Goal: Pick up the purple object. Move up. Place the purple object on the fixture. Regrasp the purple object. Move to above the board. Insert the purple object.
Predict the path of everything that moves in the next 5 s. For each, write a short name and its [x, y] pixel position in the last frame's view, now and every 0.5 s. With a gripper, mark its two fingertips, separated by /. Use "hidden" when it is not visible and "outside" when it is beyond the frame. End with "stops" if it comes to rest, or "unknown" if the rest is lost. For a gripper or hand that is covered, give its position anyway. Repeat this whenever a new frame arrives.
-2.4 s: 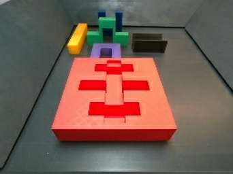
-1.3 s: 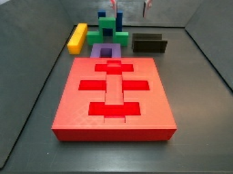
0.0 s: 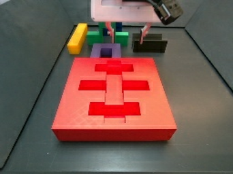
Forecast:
purple U-shaped block: [106, 53] [106, 53] [106, 53] [106, 53] [107, 53] [106, 53] [106, 52] [106, 45] [107, 41] [118, 34] [130, 30]
gripper: [140, 42]/[114, 42] [138, 54]/[113, 54] [132, 57]/[108, 57] [130, 61]/[106, 61] [123, 61]/[113, 61] [123, 61]/[112, 61] [122, 59]/[112, 59] [122, 58]/[111, 58] [124, 46]/[113, 46] [137, 39]/[124, 39] [148, 35]/[136, 35]

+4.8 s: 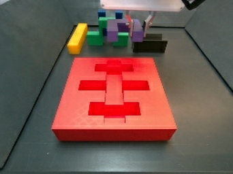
purple U-shaped block: [125, 30] [136, 31] [146, 33] [153, 32] [156, 28] [156, 26] [156, 26] [155, 29] [153, 32] [152, 34] [151, 35]
gripper: [144, 35]/[132, 35] [155, 35]/[142, 35] [167, 35]/[154, 35] [173, 30]/[160, 31] [175, 26]/[163, 27] [174, 21]/[162, 21] [174, 20]/[162, 20] [173, 25]/[162, 25] [170, 28]/[159, 28] [168, 31]/[157, 31] [172, 33]/[152, 33]

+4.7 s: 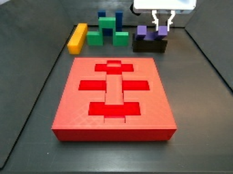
gripper: [167, 32]/[157, 32] [174, 33]/[150, 33] [177, 27]/[153, 27] [182, 23]/[157, 24] [183, 20]/[158, 21] [183, 20]/[158, 19] [184, 20]/[160, 20] [181, 23]/[157, 23] [177, 27]/[154, 28] [174, 31]/[152, 33] [173, 34]/[151, 36]

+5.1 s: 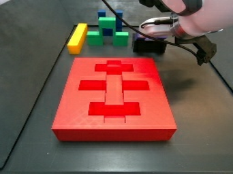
purple U-shaped block: [151, 36] [149, 33] [150, 32] [151, 19] [152, 6] hidden hidden hidden hidden hidden hidden
gripper: [173, 35]/[150, 36] [166, 33]/[156, 34] [167, 33]/[157, 34] [166, 34]/[156, 35] [173, 8]/[161, 8] outside outside outside outside outside outside

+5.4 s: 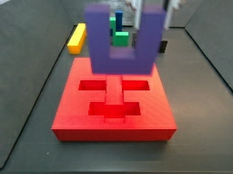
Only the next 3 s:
purple U-shaped block: [124, 42] [124, 56] [124, 70] [124, 85] [122, 91] [119, 97] [117, 103]
gripper: [163, 25]/[136, 25] [175, 54]/[149, 54] [168, 66]/[144, 67] [158, 75]/[135, 75] [147, 82]/[125, 82] [145, 86]/[123, 86] [145, 99]/[125, 98]

